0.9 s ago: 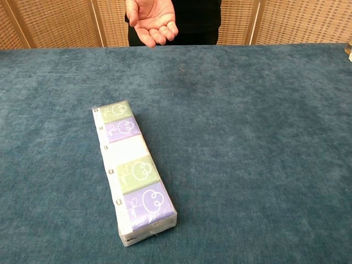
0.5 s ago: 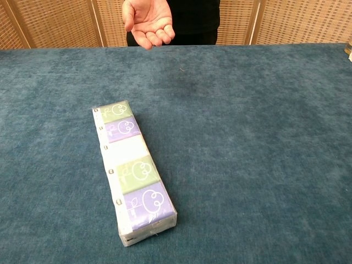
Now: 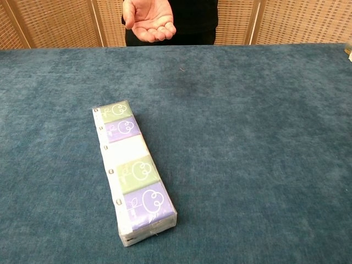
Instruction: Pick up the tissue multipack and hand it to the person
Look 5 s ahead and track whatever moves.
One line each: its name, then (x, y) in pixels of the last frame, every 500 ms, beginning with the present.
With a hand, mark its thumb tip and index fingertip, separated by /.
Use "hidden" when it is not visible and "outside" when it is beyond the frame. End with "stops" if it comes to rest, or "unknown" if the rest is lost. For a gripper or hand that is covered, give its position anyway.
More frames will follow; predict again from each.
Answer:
tissue multipack: (134, 169) (134, 169) (134, 169) (134, 169) (134, 169) (134, 169) (146, 161) (156, 152) (157, 150) (157, 149) (158, 142)
robot hand: outside (290, 192)/(202, 105) (191, 211)/(101, 134) (134, 211)/(60, 145) (120, 229)/(90, 183) (117, 242)/(105, 195) (136, 225)/(132, 176) (160, 174)/(173, 143) (152, 152)/(163, 117) (162, 165)/(148, 111) (187, 158)/(160, 101)
human hand: (129, 28)/(152, 40) (129, 26)/(152, 37) (125, 22)/(148, 34) (124, 22)/(149, 33) (122, 22)/(147, 34) (120, 23)/(147, 35) (119, 23)/(146, 36) (116, 22)/(143, 35) (112, 21)/(140, 34) stops

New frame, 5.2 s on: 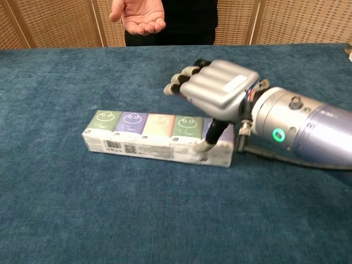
tissue multipack: (158, 137) (162, 134) (162, 134) (167, 136) (177, 123) (222, 69) (225, 11) (225, 1) (193, 1) (181, 8) (174, 5)
robot hand: (194, 148)/(166, 93) (199, 152)/(169, 96) (183, 150)/(162, 98) (188, 155)/(166, 116) (201, 140)/(176, 102) (249, 89)/(216, 44) (254, 28)/(225, 0) outside outside outside outside
human hand: (113, 20)/(141, 32) (113, 21)/(142, 34) (114, 20)/(144, 33) (112, 21)/(140, 34) (113, 21)/(143, 34) (119, 22)/(149, 35) (123, 22)/(157, 36) (125, 16)/(162, 29) (120, 10)/(161, 18) (115, 20)/(157, 23) (116, 23)/(158, 22)

